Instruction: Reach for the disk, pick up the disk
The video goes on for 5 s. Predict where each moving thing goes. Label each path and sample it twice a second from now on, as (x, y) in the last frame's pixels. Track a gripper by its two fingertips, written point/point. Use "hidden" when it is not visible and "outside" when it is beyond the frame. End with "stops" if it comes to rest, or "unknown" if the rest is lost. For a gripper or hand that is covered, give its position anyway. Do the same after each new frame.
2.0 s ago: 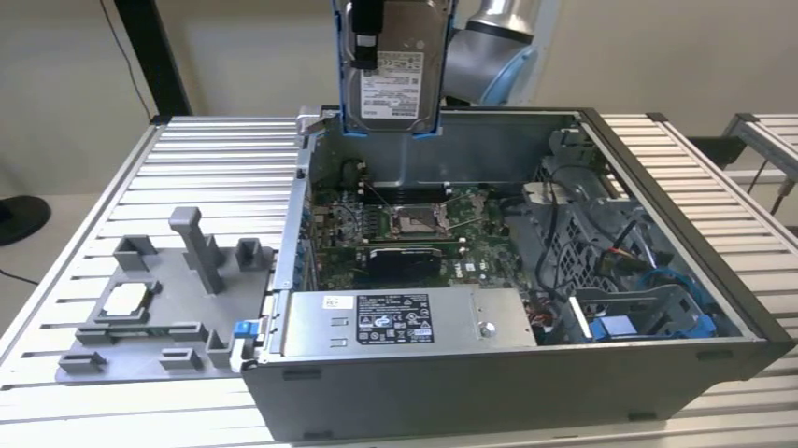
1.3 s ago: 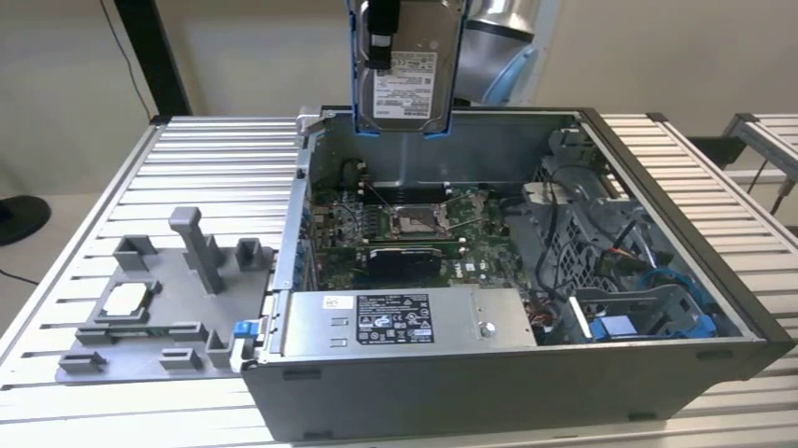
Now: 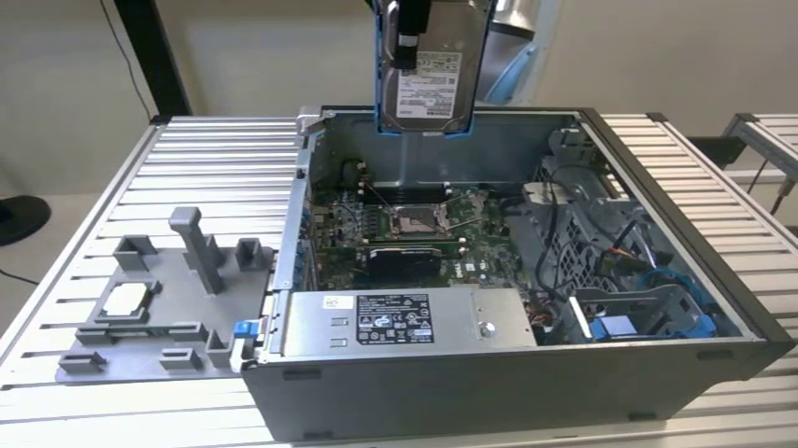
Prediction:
hard disk in blue caddy: (430, 62) (440, 62) (449, 62) (459, 62) (470, 62) (481, 62) (492, 62) (504, 62) (514, 62) (524, 62) (533, 62)
gripper: (410, 61)/(410, 61) (420, 61)/(420, 61) (429, 61)/(429, 61) (438, 61)/(438, 61) (449, 61)/(449, 61) (461, 61)/(461, 61) (472, 61)/(472, 61) (483, 61)/(483, 61) (493, 61)/(493, 61) (503, 61)/(503, 61) (513, 61)/(513, 61)

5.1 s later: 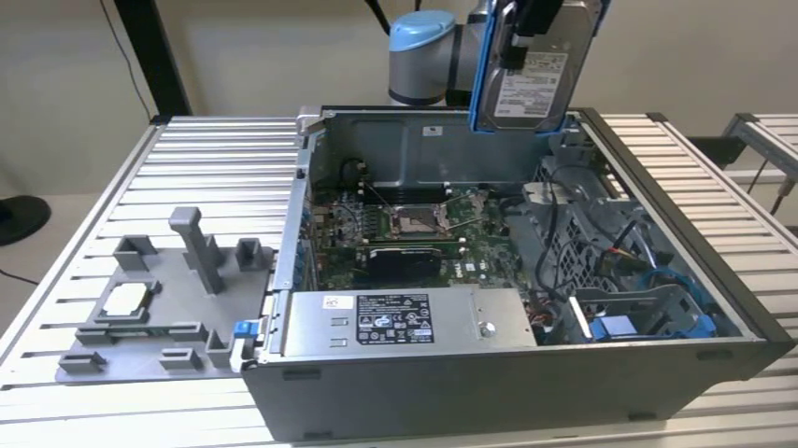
hard disk in blue caddy: (535, 62) (543, 62) (554, 62) (565, 62) (570, 62) (573, 63) (574, 63) (576, 65) (579, 66) (581, 68) (584, 70)
gripper: (514, 61)/(514, 61) (523, 60)/(523, 60) (534, 60)/(534, 60) (546, 60)/(546, 60) (551, 60)/(551, 60) (552, 60)/(552, 60) (553, 61)/(553, 61) (554, 63)/(554, 63) (556, 65)/(556, 65) (558, 68)/(558, 68) (560, 71)/(560, 71)

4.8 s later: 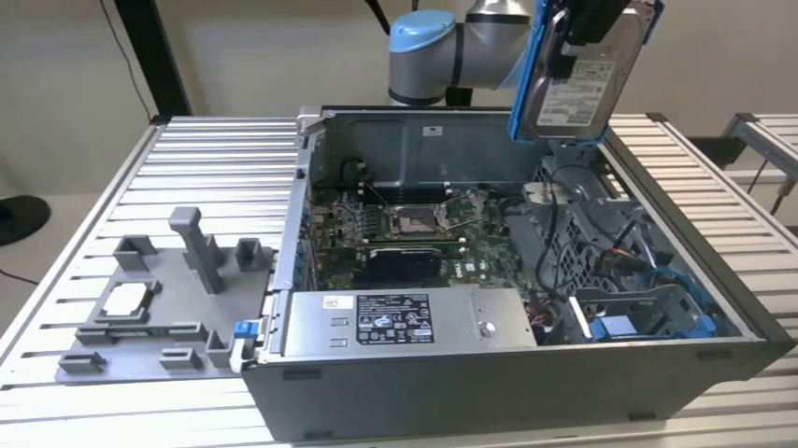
hard disk in blue caddy: (582, 70) (585, 71) (585, 71) (585, 72) (587, 73) (589, 74) (592, 76) (594, 78) (597, 80) (599, 82) (602, 84)
gripper: (559, 70)/(559, 70) (561, 72)/(561, 72) (561, 72)/(561, 72) (561, 72)/(561, 72) (563, 74)/(563, 74) (564, 76)/(564, 76) (566, 79)/(566, 79) (569, 82)/(569, 82) (571, 85)/(571, 85) (573, 88)/(573, 88) (575, 90)/(575, 90)

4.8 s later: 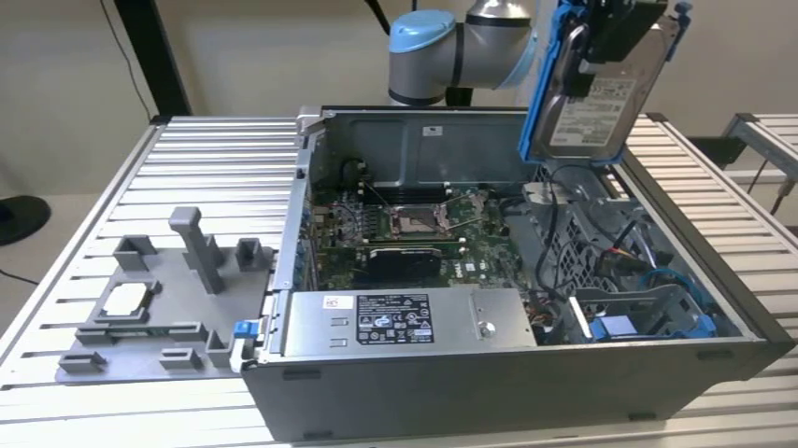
hard disk in blue caddy: (601, 83) (603, 86) (606, 88) (608, 90) (613, 95) (618, 99) (622, 102) (626, 106) (631, 110) (636, 114) (640, 118)
gripper: (574, 89)/(574, 89) (576, 91)/(576, 91) (578, 94)/(578, 94) (580, 97)/(580, 97) (584, 102)/(584, 102) (588, 108)/(588, 108) (592, 113)/(592, 113) (596, 118)/(596, 118) (599, 123)/(599, 123) (603, 128)/(603, 128) (607, 133)/(607, 133)

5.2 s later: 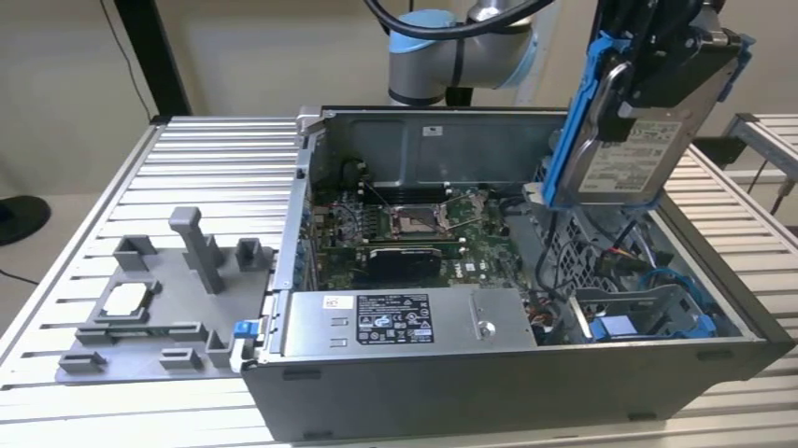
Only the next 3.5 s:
hard disk in blue caddy: (642, 119) (647, 124) (651, 128) (655, 133) (660, 137) (665, 142) (670, 147) (675, 152)
gripper: (608, 135)/(608, 135) (611, 139)/(611, 139) (615, 144)/(615, 144) (619, 149)/(619, 149) (623, 155)/(623, 155) (627, 161)/(627, 161) (632, 167)/(632, 167) (637, 174)/(637, 174)

